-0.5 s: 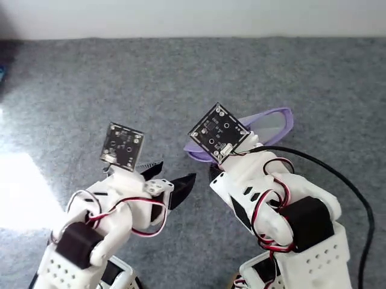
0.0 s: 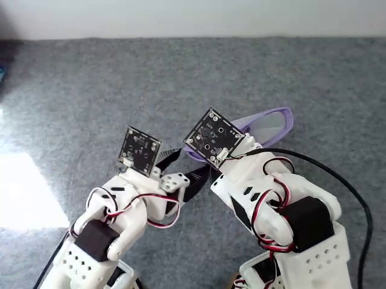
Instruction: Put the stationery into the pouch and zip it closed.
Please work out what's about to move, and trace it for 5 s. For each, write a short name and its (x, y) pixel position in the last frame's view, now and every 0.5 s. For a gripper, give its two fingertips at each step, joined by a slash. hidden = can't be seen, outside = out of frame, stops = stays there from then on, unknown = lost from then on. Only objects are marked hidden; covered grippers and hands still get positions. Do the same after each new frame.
purple mesh zipper pouch: (241, 140) (238, 130) (234, 121) (232, 116) (224, 129) (222, 136) (247, 106) (246, 115) (248, 144) (249, 150) (249, 149)
left gripper: (182, 149)/(212, 164) (194, 144)/(214, 154) (206, 139)/(216, 144) (213, 136)/(220, 138) (203, 143)/(209, 146) (195, 152)/(201, 155) (187, 155)/(191, 157) (177, 155)/(196, 161) (124, 147)/(154, 146) (93, 151)/(114, 148) (93, 164)/(99, 163)
right gripper: (209, 158)/(213, 155) (218, 154)/(222, 151) (227, 149)/(231, 147) (238, 136)/(242, 134) (263, 92)/(267, 89) (277, 79)/(280, 76) (309, 79)/(312, 77) (306, 107)/(313, 105) (299, 154)/(321, 149) (292, 181)/(317, 178) (291, 190)/(303, 190)

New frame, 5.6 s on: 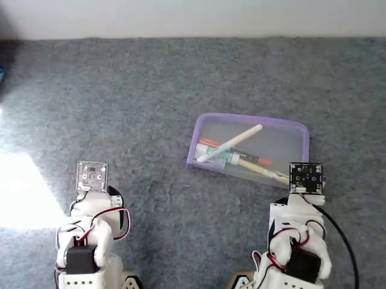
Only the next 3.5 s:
left gripper: (106, 185)/(109, 186) (107, 191)/(110, 193) stops
right gripper: (290, 197)/(294, 197) (287, 205)/(291, 206) stops

